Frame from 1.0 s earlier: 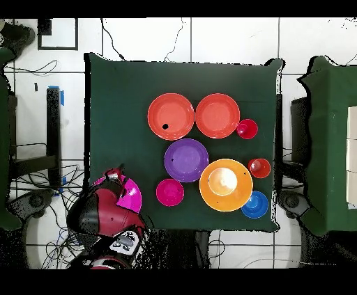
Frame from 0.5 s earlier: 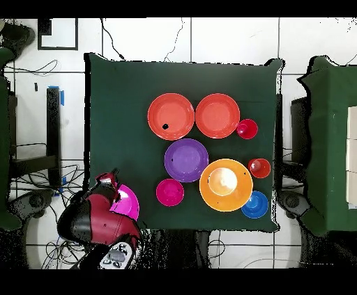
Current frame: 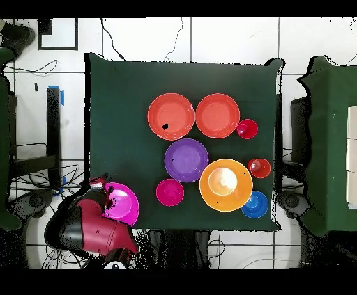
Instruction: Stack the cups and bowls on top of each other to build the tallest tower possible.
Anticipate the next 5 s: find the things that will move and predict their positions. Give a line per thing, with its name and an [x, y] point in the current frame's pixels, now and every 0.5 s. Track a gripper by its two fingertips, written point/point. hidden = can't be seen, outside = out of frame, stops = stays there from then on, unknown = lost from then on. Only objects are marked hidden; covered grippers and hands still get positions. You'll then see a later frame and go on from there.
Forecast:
gripper: [111, 175]/[114, 185] [119, 176]/[121, 186] [122, 182]/[125, 192] [125, 184]/[128, 194] [129, 182]/[131, 191] [126, 182]/[128, 191] [117, 184]/[119, 194] [121, 184]/[122, 194] [123, 184]/[125, 194] [121, 180]/[123, 190] [116, 180]/[118, 190]

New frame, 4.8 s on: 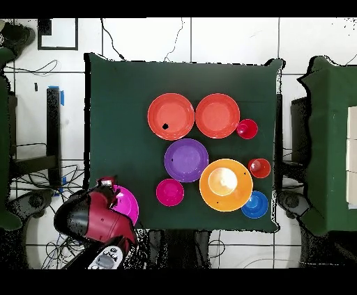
large magenta bowl: [114, 209] [114, 209] [114, 206] [115, 204] [115, 204] [120, 204] [121, 203] [121, 203] [120, 201] [122, 199] [132, 194]
gripper: [119, 178]/[120, 188] [114, 181]/[116, 191] [124, 176]/[124, 186] [126, 174]/[127, 184] [125, 174]/[126, 183] [123, 176]/[124, 181] [119, 178]/[119, 179] [117, 176]/[117, 176] [114, 184]/[114, 184] [114, 192]/[114, 192] [124, 189]/[124, 189]

